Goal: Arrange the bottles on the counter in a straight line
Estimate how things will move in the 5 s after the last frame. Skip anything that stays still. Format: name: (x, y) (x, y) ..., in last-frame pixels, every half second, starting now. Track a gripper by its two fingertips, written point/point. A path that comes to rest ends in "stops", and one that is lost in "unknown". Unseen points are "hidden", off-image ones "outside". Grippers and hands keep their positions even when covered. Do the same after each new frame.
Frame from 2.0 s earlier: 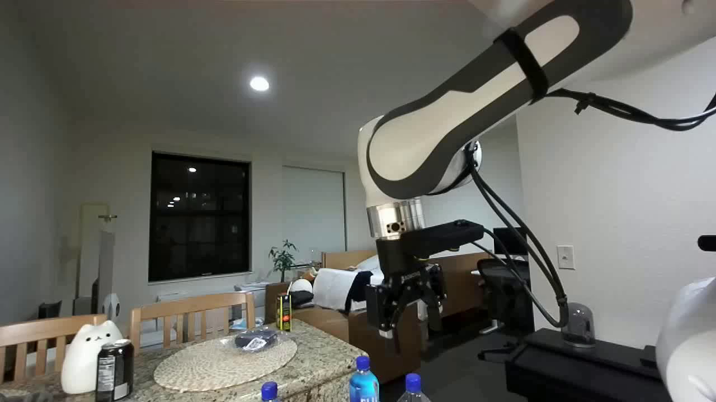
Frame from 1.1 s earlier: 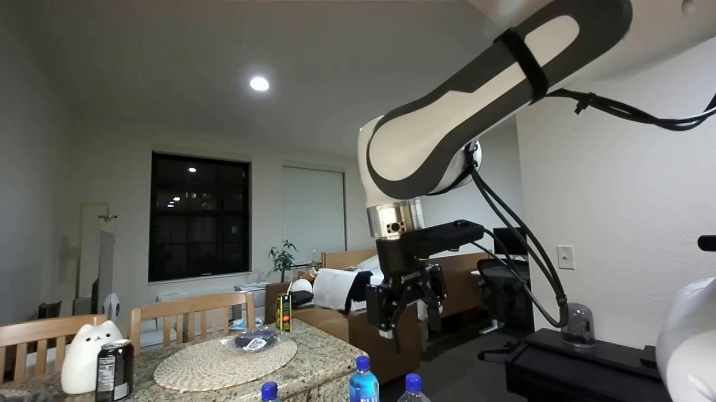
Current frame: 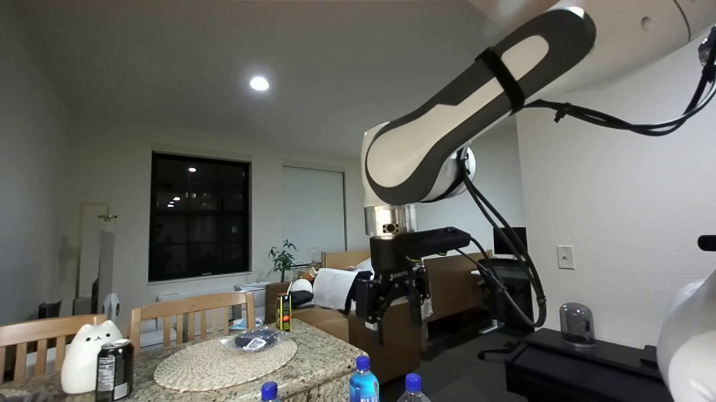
gripper: (416, 327)/(379, 344) (373, 331)/(336, 346) (341, 338)/(302, 352) (330, 335)/(290, 347) (335, 320)/(298, 331) (349, 309)/(316, 320) (367, 321)/(335, 329) (363, 335)/(332, 339) (374, 349)/(343, 353) (377, 361)/(345, 361) (367, 372)/(346, 371)

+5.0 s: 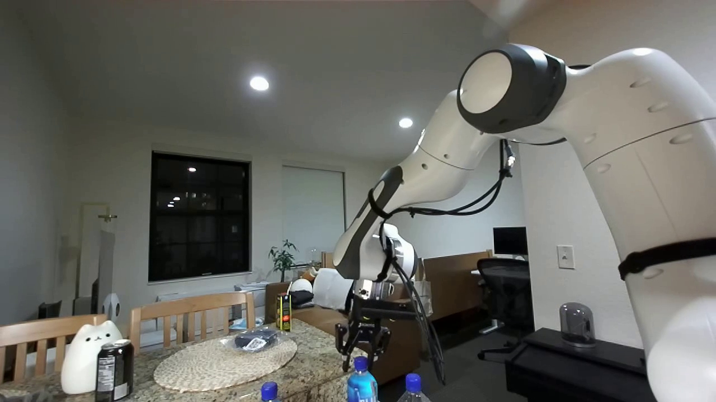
clear water bottle with blue cap: (361, 384) (358, 385) (355, 386) (352, 387) (350, 387) (347, 387) (342, 386) stops
gripper: (367, 372)/(346, 371) (359, 372)/(354, 372) (361, 374)/(351, 374) (364, 368)/(338, 369) (355, 370)/(328, 371) (345, 371)/(335, 371) (348, 361)/(333, 361) (361, 352)/(331, 354) (364, 360)/(330, 363) (357, 365)/(336, 368) (346, 366)/(337, 367)

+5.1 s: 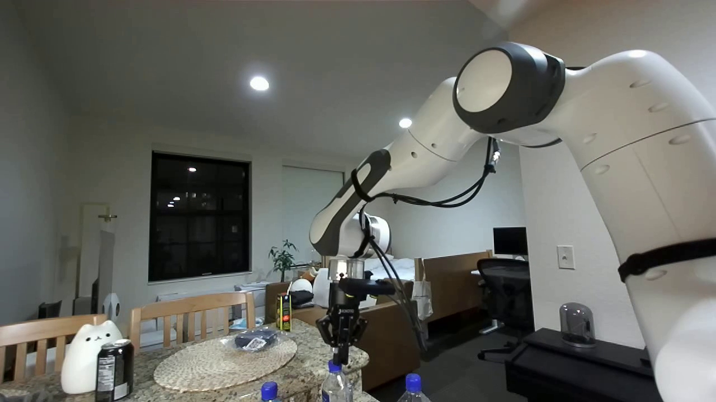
clear water bottle with blue cap: (337, 386) (340, 385) (338, 386) (336, 386) (335, 386) (340, 390) (364, 392) (387, 393) (390, 393) stops
gripper: (344, 365)/(338, 366) (349, 368)/(329, 371) (347, 371)/(328, 374) (344, 372)/(332, 374) (342, 373)/(330, 374) (348, 380)/(336, 382) (368, 386)/(355, 390) (398, 393)/(384, 399) (400, 395)/(386, 399) (397, 394)/(382, 396) (401, 398)/(386, 401)

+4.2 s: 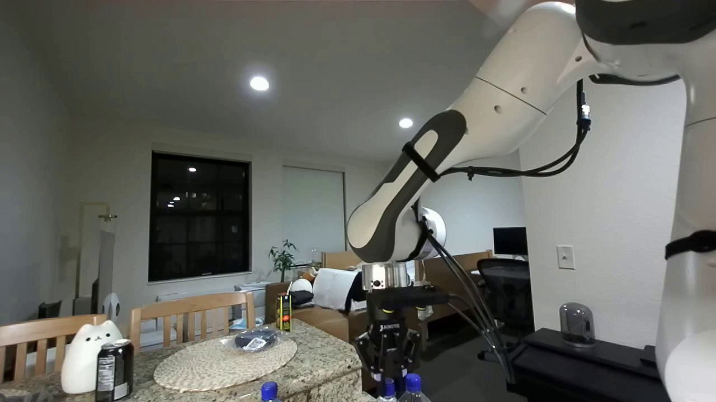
gripper: (398, 392)/(383, 395) (397, 396)/(382, 398) (406, 398)/(391, 401) (411, 394)/(396, 397) (411, 394)/(396, 397) (410, 385)/(386, 390) (413, 371)/(372, 377) (409, 375)/(367, 383) (411, 390)/(369, 401) outside outside

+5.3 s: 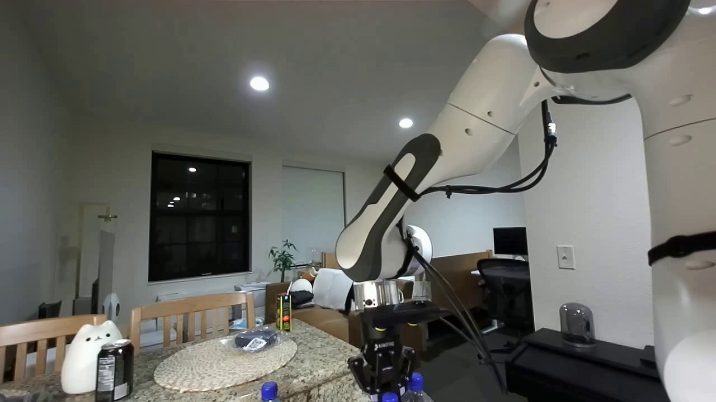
gripper: outside outside outside (401, 401)/outside (403, 395)/outside (399, 374)/(361, 385) (370, 332)/(336, 343) (329, 324)/(295, 334) (301, 357)/(266, 372) (282, 382)/(243, 401) (287, 395)/outside

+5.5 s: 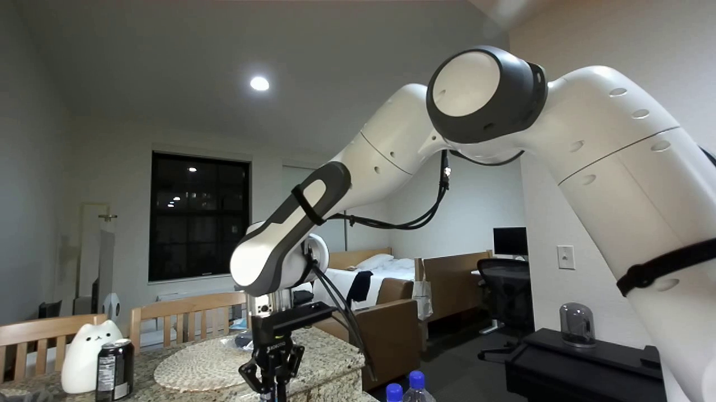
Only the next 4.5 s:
clear water bottle with blue cap: (270, 393) (268, 393) (268, 393) (267, 393) (269, 393) (280, 391) (308, 392) (342, 396) (358, 399) (359, 399)
gripper: outside (288, 400)/outside (291, 387)/outside (277, 395)/outside (273, 396)/outside (284, 390)/(270, 398) (312, 388)/(298, 396) outside outside outside

